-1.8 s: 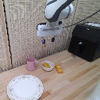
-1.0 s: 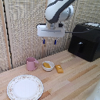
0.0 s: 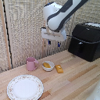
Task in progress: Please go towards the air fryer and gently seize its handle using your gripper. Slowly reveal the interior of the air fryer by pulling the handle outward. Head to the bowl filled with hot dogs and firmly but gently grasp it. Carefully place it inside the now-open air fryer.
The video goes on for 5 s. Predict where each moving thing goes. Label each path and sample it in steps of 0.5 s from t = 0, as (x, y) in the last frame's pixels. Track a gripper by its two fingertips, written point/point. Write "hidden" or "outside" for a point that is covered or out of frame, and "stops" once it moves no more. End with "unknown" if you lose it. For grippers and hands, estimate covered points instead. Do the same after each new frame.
gripper: (59, 45)/(51, 44) (61, 45)/(54, 43) (65, 47)/(59, 44) (69, 45)/(64, 42) (75, 46)/(69, 43) (81, 47)/(75, 44) (83, 47)/(77, 44) (83, 48)/(78, 46) (82, 48)/(79, 47) (81, 49)/(78, 48) (80, 49)/(77, 48)

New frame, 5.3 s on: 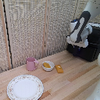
black air fryer drawer: (84, 47) (84, 47) (82, 48) (80, 48) (78, 50) (76, 53) stops
gripper: (80, 49)/(77, 49) (80, 50)/(76, 49) (77, 50)/(74, 49) (75, 50)/(72, 49) (72, 52)/(69, 51) (70, 57)/(67, 56) (70, 57)/(66, 56) (72, 50)/(65, 48) (71, 48)/(63, 48) (69, 50)/(60, 51) (67, 55)/(58, 57)

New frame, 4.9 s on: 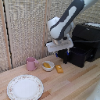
small white bowl: (48, 66) (48, 66) (48, 66) (47, 66) (47, 66) (46, 64) (46, 56) (48, 46) (52, 38) (58, 30) (66, 31)
yellow hot dog: (47, 65) (46, 65) (46, 65) (46, 65) (46, 65) (45, 63) (45, 55) (47, 45) (51, 37) (57, 29) (65, 30)
gripper: (68, 54)/(59, 56) (63, 60)/(55, 62) (60, 64)/(51, 65) (58, 64)/(51, 65) (55, 66)/(53, 66) (53, 63)/(52, 63) (53, 55)/(52, 55) (54, 46)/(53, 46) (56, 37)/(56, 37) (64, 31)/(64, 31) (72, 32)/(72, 32)

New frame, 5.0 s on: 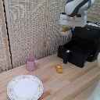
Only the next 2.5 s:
small white bowl: (66, 31) (73, 35) (74, 39) (75, 44) (73, 47) (72, 49)
yellow hot dog: (65, 30) (72, 33) (73, 38) (74, 43) (73, 46) (71, 48)
gripper: (72, 32)/(72, 32) (79, 35)/(79, 35) (83, 40)/(83, 40) (82, 46)/(82, 46) (79, 48)/(79, 48) (78, 51)/(77, 51)

